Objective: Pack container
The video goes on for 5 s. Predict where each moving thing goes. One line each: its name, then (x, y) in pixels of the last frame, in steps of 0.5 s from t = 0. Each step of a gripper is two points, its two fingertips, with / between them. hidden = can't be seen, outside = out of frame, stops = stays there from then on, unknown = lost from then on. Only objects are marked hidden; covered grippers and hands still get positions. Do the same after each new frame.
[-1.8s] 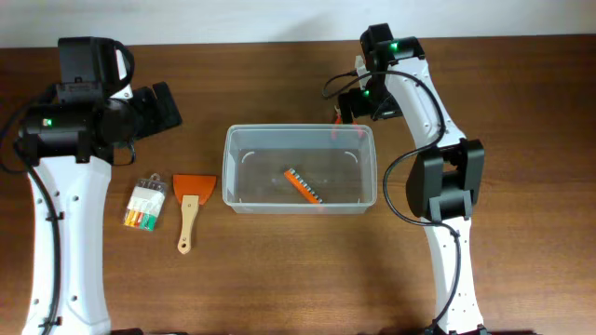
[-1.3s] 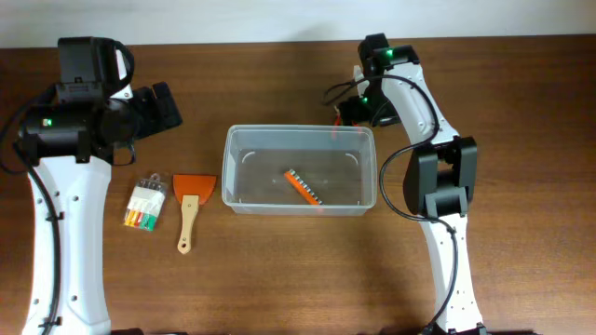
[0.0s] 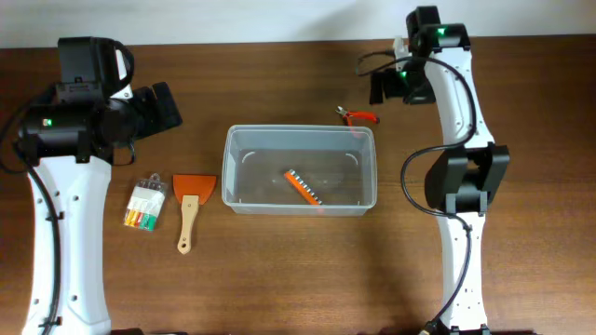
robot's left gripper: (118, 125)/(170, 106) (118, 125)/(170, 106) (117, 119)/(169, 100) (97, 161)/(148, 148) (99, 187)/(148, 183) (117, 191)/(160, 191) (123, 193)/(165, 195) (129, 203)/(170, 207) (128, 201)/(169, 209) (128, 188)/(166, 201) (125, 182)/(163, 197)
robot's right gripper: (372, 103)/(409, 103) (385, 84)/(422, 85) stops

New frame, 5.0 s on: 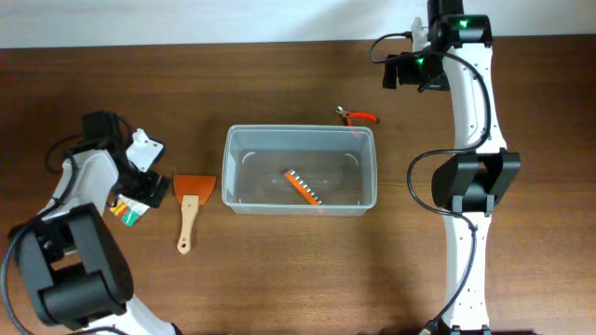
clear plastic container: (300, 169) (300, 169) (300, 169) (300, 169) (300, 169) (300, 169) (300, 169) (300, 169) (292, 164) (279, 158) (267, 151)
pack of colourful markers: (136, 201) (150, 203) (150, 203) (138, 159) (170, 126) (254, 141) (285, 162) (281, 164) (266, 158) (248, 155) (230, 152)
orange socket rail: (304, 188) (304, 188) (304, 188) (304, 188) (304, 188) (304, 188) (304, 188) (304, 188) (296, 184) (284, 178) (272, 173)
robot's left gripper: (125, 182)/(163, 197) (143, 195)/(172, 202) (146, 196)/(168, 200) (114, 169)/(141, 172) (151, 112)/(177, 113) (255, 124)/(278, 132) (285, 147)/(309, 161) (278, 158)/(301, 172) (256, 133)/(280, 143) (240, 125)/(265, 134) (205, 138)/(232, 140)

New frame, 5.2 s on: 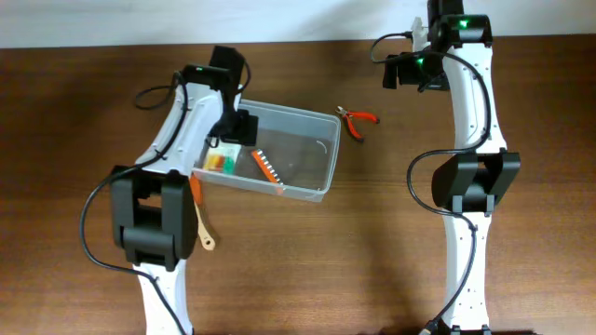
robot's left gripper: (205, 137)/(246, 141) (201, 113)/(248, 113) (191, 112)/(240, 100) (134, 122)/(189, 100) (129, 203)/(175, 178) (161, 227)/(201, 203) (171, 232)/(209, 207) (175, 240)/(211, 215) (180, 235)/(209, 215) (185, 228)/(204, 216) (187, 231)/(203, 220)

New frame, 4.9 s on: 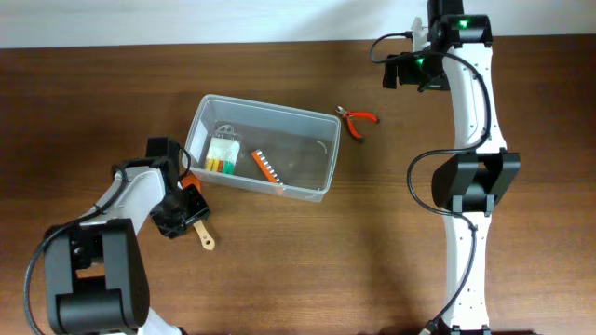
orange scraper with wooden handle: (187, 206) (183, 207) (158, 201) (148, 154) (209, 113) (258, 131) (266, 135) (266, 148) (265, 156) stops
robot's left gripper: (186, 233)/(204, 220) (192, 227)/(199, 222) (169, 222)/(176, 217) (139, 169)/(147, 164) (201, 133)/(209, 131) (246, 152)/(254, 154) (244, 145)/(251, 151) (247, 157)/(252, 164) (243, 133)/(265, 163) (199, 43)/(250, 60) (139, 51)/(197, 56)

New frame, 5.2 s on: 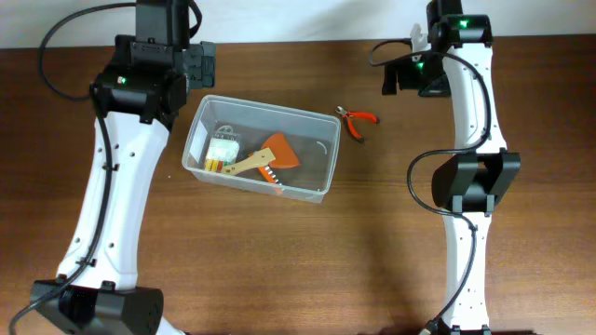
robot's right gripper: (384, 90)/(421, 92) (378, 104)/(413, 94) (369, 96)/(397, 69) (367, 115)/(387, 89) (354, 129)/(369, 105) (354, 127)/(367, 107) (361, 120)/(375, 101) (361, 120)/(375, 103) (361, 125)/(375, 109) (365, 120)/(370, 114) (377, 118)/(378, 118)

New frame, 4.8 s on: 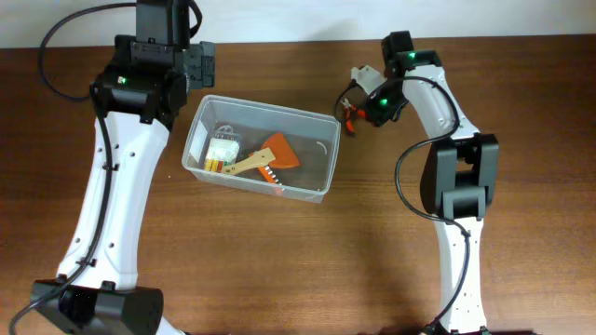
clear plastic container: (262, 148) (262, 148) (262, 148) (262, 148) (262, 148) (262, 148) (262, 148) (262, 148) (262, 149) (278, 148) (305, 146)
pack of colourful markers: (223, 151) (223, 151) (223, 151) (223, 151) (223, 151) (223, 151) (223, 151) (223, 151) (223, 151) (238, 150) (262, 148)
orange scraper with wooden handle: (265, 156) (265, 156) (265, 156) (265, 156) (265, 156) (265, 156) (265, 156) (265, 156) (266, 157) (282, 156) (307, 155)
red-handled pliers: (356, 116) (376, 112) (367, 89) (335, 89) (285, 130) (273, 158) (291, 156) (300, 152) (300, 154) (317, 153) (347, 149)
orange socket rail: (266, 172) (266, 172) (266, 172) (266, 172) (266, 172) (266, 172) (266, 172) (266, 172) (267, 173) (282, 172) (306, 171)
robot's right gripper: (370, 117)/(370, 117) (389, 116)/(390, 116) (397, 91)/(398, 91) (353, 82)/(354, 81) (286, 133)/(286, 132) (287, 157)/(287, 157) (307, 160)/(307, 160) (320, 150)/(321, 150) (318, 154)/(318, 154) (333, 149)/(333, 149) (331, 155)/(360, 134)

